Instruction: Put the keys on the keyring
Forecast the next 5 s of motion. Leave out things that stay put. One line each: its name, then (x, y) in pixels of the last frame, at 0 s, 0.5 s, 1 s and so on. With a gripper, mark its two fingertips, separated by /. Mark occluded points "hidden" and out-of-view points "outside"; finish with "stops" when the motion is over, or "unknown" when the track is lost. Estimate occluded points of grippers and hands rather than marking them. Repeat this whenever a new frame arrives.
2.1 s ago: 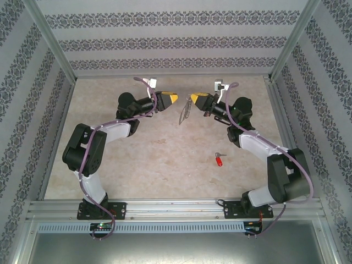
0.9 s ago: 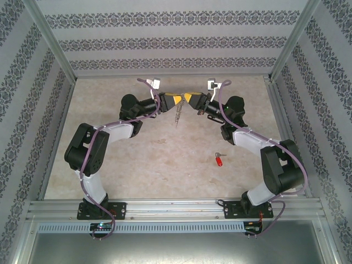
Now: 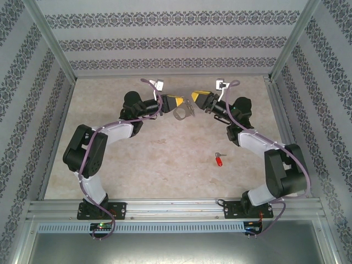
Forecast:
metal keyring plate with rings: (184, 110) (179, 109) (179, 112) (179, 114) (180, 118) (187, 118) (183, 118) (184, 118) (185, 117) stops
robot's left gripper: (182, 100)/(182, 100) (183, 102)/(183, 102) (185, 107)/(185, 107) (185, 107)/(185, 107) (185, 107)/(185, 107) (180, 98)/(184, 102) (180, 100)/(183, 103) (183, 100)/(185, 102) (184, 101)/(186, 103) (185, 101)/(187, 103) (187, 101)/(187, 102)
robot's right gripper: (192, 94)/(194, 93) (191, 99)/(193, 98) (187, 102)/(189, 100) (186, 104)/(187, 103) (187, 106)/(187, 106) (189, 105)/(189, 105) (190, 103)/(190, 103) stops

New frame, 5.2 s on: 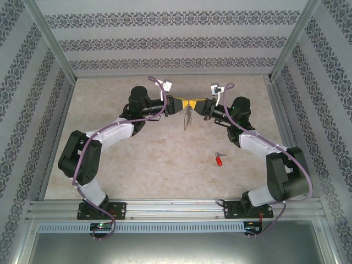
robot's left gripper: (188, 102)/(188, 103) (188, 105)/(188, 105) (187, 106)/(187, 106) (187, 109)/(187, 109) (188, 109)/(188, 109) (189, 108)/(189, 109) (182, 102)/(183, 104) (185, 100)/(186, 101) (188, 101)/(189, 102) (190, 102)/(190, 103) (192, 104)/(192, 105)
robot's right gripper: (190, 102)/(190, 102) (197, 99)/(199, 98) (199, 103)/(201, 101) (192, 108)/(194, 106) (190, 108)/(191, 106) (191, 108)/(191, 108) (195, 105)/(195, 105) (194, 104)/(195, 104) (194, 101)/(194, 101) stops

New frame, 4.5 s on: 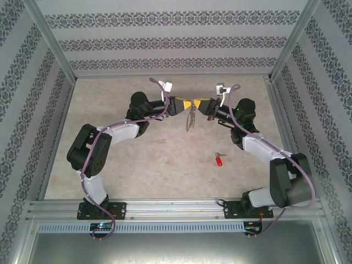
metal keyring plate with rings: (191, 117) (191, 117) (191, 117) (191, 116) (191, 116) (191, 116) (186, 118) (182, 119) stops
robot's left gripper: (190, 102)/(191, 103) (192, 104)/(192, 105) (192, 103)/(192, 104) (192, 103)/(192, 103) (192, 103)/(192, 103) (190, 105)/(190, 105) (185, 105)/(185, 105) (181, 108)/(181, 108) stops
robot's right gripper: (195, 101)/(195, 101) (195, 101)/(195, 101) (195, 101)/(195, 101) (195, 101)/(195, 101) (195, 101)/(195, 101) (216, 100)/(220, 102) (221, 129)/(228, 133) (219, 153)/(225, 155) (219, 154)/(224, 156) stops

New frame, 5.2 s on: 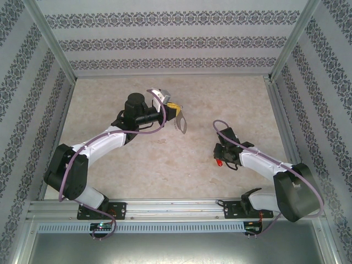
metal keyring plate with rings: (180, 120) (181, 120) (181, 120) (181, 119) (181, 120) (181, 120) (181, 120) (183, 122) (186, 124) (189, 127) (188, 126)
key with red tag: (219, 159) (219, 159) (219, 160) (219, 160) (219, 159) (219, 158) (218, 157) (215, 149) (208, 130) (200, 111) (199, 115)
robot's left gripper: (180, 108)/(180, 109) (180, 109)/(180, 109) (180, 108)/(180, 108) (180, 108)/(180, 108) (180, 108)/(180, 108) (181, 108)/(181, 108) (181, 108)/(181, 108) (181, 110)/(181, 110) (183, 112)/(184, 112) (189, 115)/(189, 115) (189, 114)/(189, 114)
robot's right gripper: (218, 153)/(221, 154) (216, 153)/(219, 154) (217, 154)/(219, 154) (217, 154)/(219, 155) (217, 154)/(219, 155) (217, 154)/(219, 155) (218, 155)/(218, 155) (215, 134)/(215, 134) (206, 110)/(207, 110) (203, 106)/(203, 106) (200, 110)/(200, 110)

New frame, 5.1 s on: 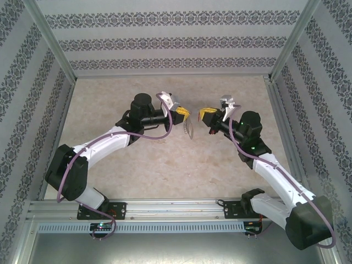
robot's right gripper: (201, 111)/(201, 111) (200, 113)/(201, 113) (196, 114)/(197, 113) (199, 113)/(199, 113) (198, 113)/(199, 113) (196, 113)/(196, 113) (196, 112)/(196, 112) (200, 112)/(200, 112) (199, 114)/(199, 114) (208, 113)/(213, 111) (205, 111)/(209, 108)

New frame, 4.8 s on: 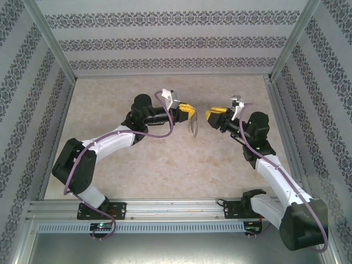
metal keyring plate with rings: (193, 123) (194, 121) (191, 119) (190, 117) (191, 115) stops
key with red tag: (196, 114) (197, 113) (195, 112) (194, 110) (194, 109) stops
robot's left gripper: (194, 110)/(194, 111) (194, 108)/(194, 108) (192, 106)/(192, 106) (191, 103)/(191, 103) (192, 102)/(192, 102) stops
robot's right gripper: (206, 112)/(211, 109) (202, 105)/(205, 103) (197, 103)/(199, 101) (195, 104)/(196, 102) (194, 103)/(195, 102) (195, 102)/(195, 102) (195, 104)/(196, 102) (197, 105)/(197, 105) (203, 104)/(204, 103) (198, 101)/(200, 99) (196, 101)/(197, 99)

